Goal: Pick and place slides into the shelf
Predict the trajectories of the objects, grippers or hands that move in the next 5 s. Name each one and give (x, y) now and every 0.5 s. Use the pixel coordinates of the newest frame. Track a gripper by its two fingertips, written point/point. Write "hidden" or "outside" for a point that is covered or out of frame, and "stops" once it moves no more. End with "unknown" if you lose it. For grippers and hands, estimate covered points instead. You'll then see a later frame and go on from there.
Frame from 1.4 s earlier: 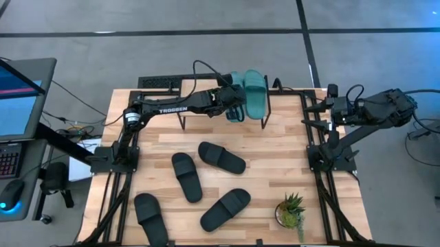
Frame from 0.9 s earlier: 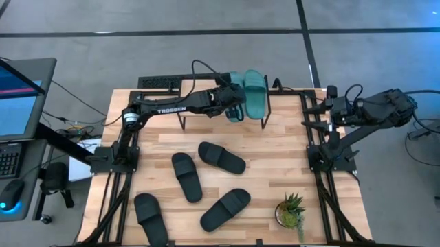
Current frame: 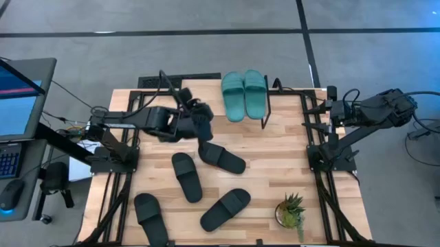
robot's left gripper: (206, 104)/(209, 110) (190, 125)/(193, 130) (177, 141)/(179, 146) (174, 162)/(177, 167) (178, 168)/(180, 174) (172, 180)/(175, 185) (163, 191)/(166, 197) (161, 199)/(163, 204) (157, 214)/(159, 220) (156, 223)/(158, 228) (175, 191)/(177, 197)
robot's right gripper: (302, 124)/(302, 114) (294, 128)/(295, 119) (266, 139)/(267, 130) (263, 144)/(263, 135) (265, 152)/(263, 144) (260, 152)/(259, 143) (257, 152)/(257, 143) (257, 152)/(257, 143) (258, 152)/(257, 143) (255, 149)/(255, 140) (251, 153)/(250, 144)

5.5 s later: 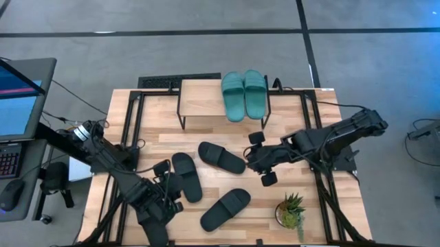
robot's left gripper: (182, 180)/(184, 186) (174, 179)/(176, 184) (166, 183)/(169, 188) (173, 169)/(176, 174) (200, 161)/(202, 166) (219, 154)/(221, 159) (228, 154)/(231, 159) (227, 153)/(230, 157) (223, 155)/(226, 159) (217, 156)/(221, 160) (218, 154)/(222, 159)
robot's right gripper: (248, 166)/(245, 157) (237, 174)/(233, 166) (233, 170)/(230, 162) (233, 163)/(231, 156) (252, 147)/(252, 138) (288, 128)/(288, 120) (299, 121)/(300, 112) stops

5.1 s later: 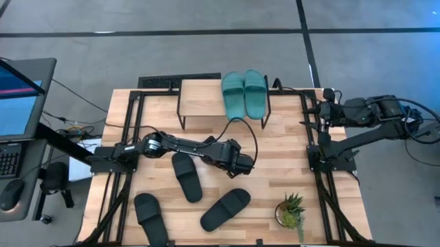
robot's left gripper: (218, 153)/(223, 158) (216, 154)/(221, 160) (213, 155)/(218, 160) (213, 153)/(217, 157) (215, 154)/(216, 154) (217, 157)/(217, 158) (213, 157)/(217, 164) (213, 156)/(216, 162) (209, 158)/(211, 163) (212, 156)/(212, 156) (214, 146)/(214, 146)

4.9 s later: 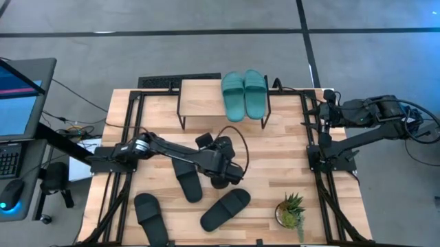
black slide sandal: (221, 162) (212, 134) (203, 107) (199, 95) (198, 93) (196, 95) (193, 97) stops
robot's left gripper: (214, 149)/(214, 149) (212, 123)/(212, 123) (197, 89)/(197, 89) (194, 79)/(194, 79) (193, 82)/(193, 82) (190, 82)/(190, 82) (187, 84)/(187, 84) (186, 84)/(186, 85) stops
robot's right gripper: (301, 123)/(302, 115) (300, 118)/(303, 110) (301, 113)/(304, 106) stops

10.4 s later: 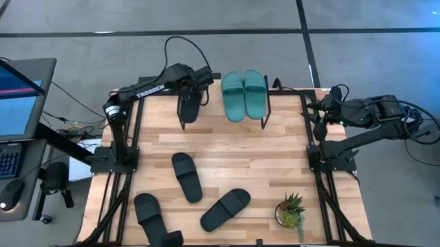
robot's left gripper: (185, 88)/(186, 94) (183, 87)/(185, 92) (181, 88)/(184, 93) (182, 89)/(184, 95) (180, 91)/(182, 96) (182, 94)/(184, 99) (182, 99)/(184, 104) (182, 103)/(185, 109) (187, 121)/(190, 127) (189, 136)/(192, 141) (191, 149)/(195, 154)

